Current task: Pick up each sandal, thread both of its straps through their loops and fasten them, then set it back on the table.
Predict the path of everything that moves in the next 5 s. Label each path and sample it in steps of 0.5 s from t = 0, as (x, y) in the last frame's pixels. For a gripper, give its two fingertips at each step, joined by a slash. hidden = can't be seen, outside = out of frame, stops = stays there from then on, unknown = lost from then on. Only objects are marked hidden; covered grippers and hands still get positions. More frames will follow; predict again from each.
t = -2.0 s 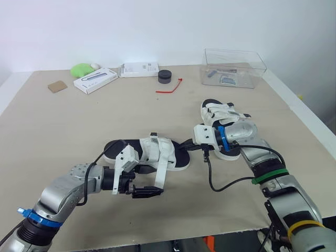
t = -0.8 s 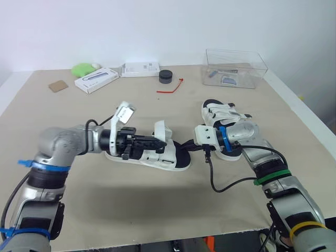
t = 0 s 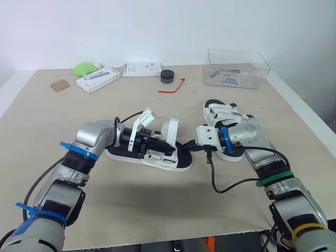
left gripper: (174, 149)/(175, 151) (175, 155)/(175, 157) (177, 162)/(177, 164) (180, 152)/(180, 154) (181, 149)/(181, 151) (184, 150)/(184, 152) (183, 149)/(183, 151) (183, 151)/(182, 153) (181, 148)/(180, 150) (180, 150)/(180, 152) (181, 151)/(181, 153)

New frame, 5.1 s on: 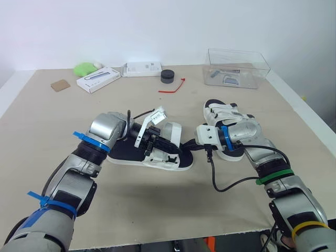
left gripper: (182, 151)/(182, 153) (178, 154)/(178, 156) (180, 148)/(180, 150) (180, 149)/(180, 151) (179, 154)/(179, 156) (179, 155)/(178, 157) (177, 160)/(176, 162) (179, 146)/(181, 157) (177, 142)/(182, 156) (170, 148)/(172, 163) (149, 148)/(145, 175)

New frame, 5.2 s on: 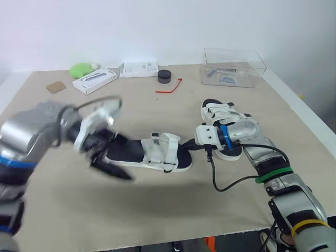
white and black sandal: (149, 154) (150, 154) (152, 148) (152, 146) (152, 145) (153, 144) (154, 143) (154, 143) (154, 144) (152, 147) (151, 150)
left gripper: (141, 148)/(133, 180) (163, 167)/(165, 195) (165, 161)/(170, 185) (153, 156)/(158, 180) (158, 157)/(164, 181) (158, 155)/(164, 179) (154, 152)/(161, 174) (161, 157)/(165, 172) (161, 171)/(161, 173) (159, 189)/(158, 191) (156, 194)/(151, 209)

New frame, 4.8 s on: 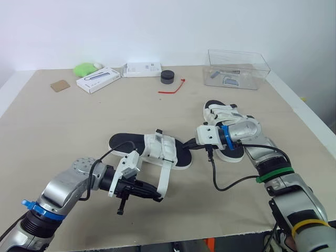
left gripper: (161, 195)/(160, 197) (154, 188)/(144, 214) (168, 163)/(153, 183) (171, 165)/(162, 177) (174, 167)/(171, 171) (172, 139)/(173, 142) (171, 138)/(171, 141) (168, 132)/(170, 142) (174, 133)/(175, 138) (169, 131)/(170, 138) (156, 127)/(158, 141)
right gripper: (182, 146)/(184, 149) (181, 145)/(183, 149) (180, 145)/(182, 149) (181, 145)/(183, 149) (182, 145)/(184, 149) (182, 145)/(184, 149) (183, 146)/(185, 149) (183, 146)/(185, 149) (183, 146)/(185, 149) (188, 144)/(192, 142) (198, 141)/(205, 131)

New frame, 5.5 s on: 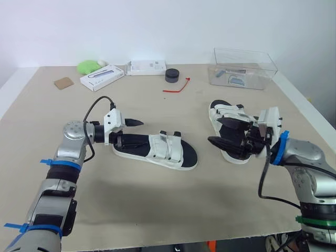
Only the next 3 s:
white and black sandal: (156, 150) (157, 150) (159, 149) (131, 126) (110, 114) (106, 124) (105, 129)
left gripper: (144, 123)/(146, 144) (158, 129)/(156, 147) (167, 135)/(163, 148) (135, 112)/(136, 119) (111, 99)/(115, 103) (106, 109)/(111, 112) (96, 111)/(111, 117)
right gripper: (207, 139)/(217, 120) (208, 147)/(216, 124) (207, 156)/(214, 130) (205, 148)/(214, 123) (202, 137)/(212, 115) (202, 139)/(211, 117) (200, 141)/(209, 119)

